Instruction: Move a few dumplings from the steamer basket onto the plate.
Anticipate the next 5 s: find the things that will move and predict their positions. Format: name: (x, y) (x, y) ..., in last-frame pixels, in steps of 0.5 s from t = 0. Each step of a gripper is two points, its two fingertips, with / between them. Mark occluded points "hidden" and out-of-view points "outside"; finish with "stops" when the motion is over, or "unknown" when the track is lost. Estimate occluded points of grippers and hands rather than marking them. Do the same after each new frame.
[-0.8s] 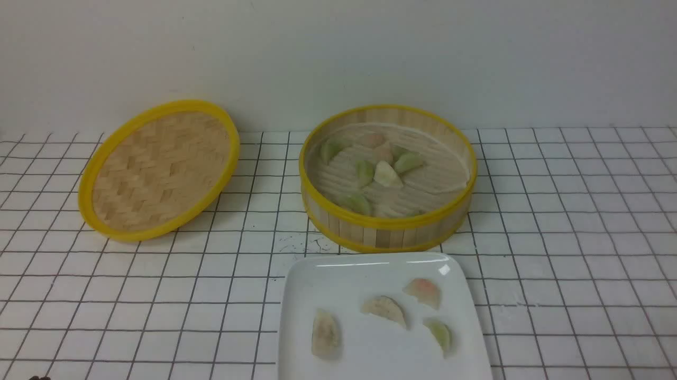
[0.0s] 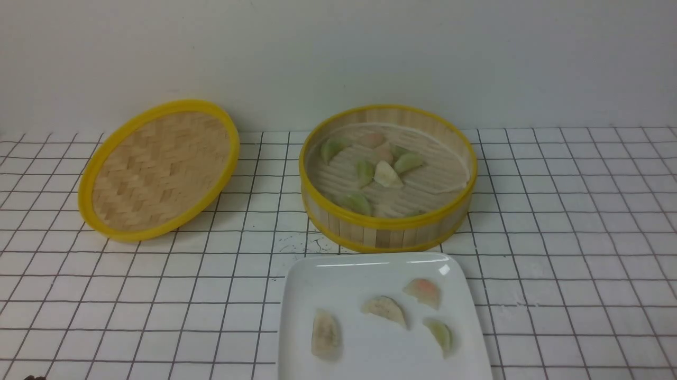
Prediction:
green dumpling: (358, 203) (358, 203) (358, 203) (358, 203) (359, 202) (360, 201) (363, 186) (365, 174) hidden (348, 324) (345, 315)
robot's left gripper: outside outside (27, 178)/(27, 178) (274, 183)/(274, 183) (351, 167)/(354, 168) (343, 179)/(374, 195) (357, 197)/(375, 204) (355, 129)/(370, 135) (301, 288)/(317, 296) (332, 285)/(366, 300) (333, 153)/(368, 165)

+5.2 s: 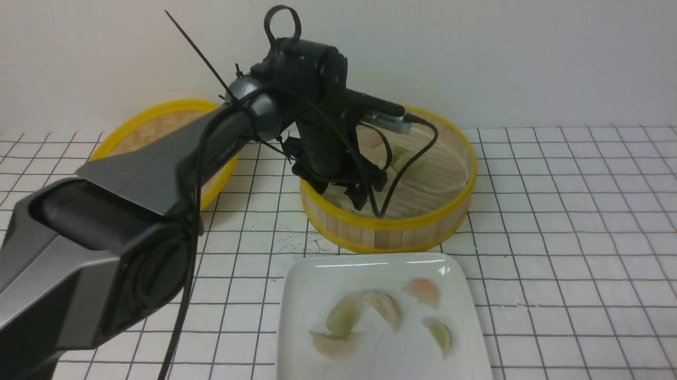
green dumpling: hidden hidden (337, 147) (341, 216) (345, 286) (349, 356) stops
robot's left gripper: (326, 189)/(358, 202) (332, 207)/(348, 215) (347, 134)/(351, 136) (338, 311)/(342, 314) (366, 318)/(390, 336) (313, 189)/(313, 189) (179, 195)/(179, 195) (58, 293)/(58, 293) outside stops

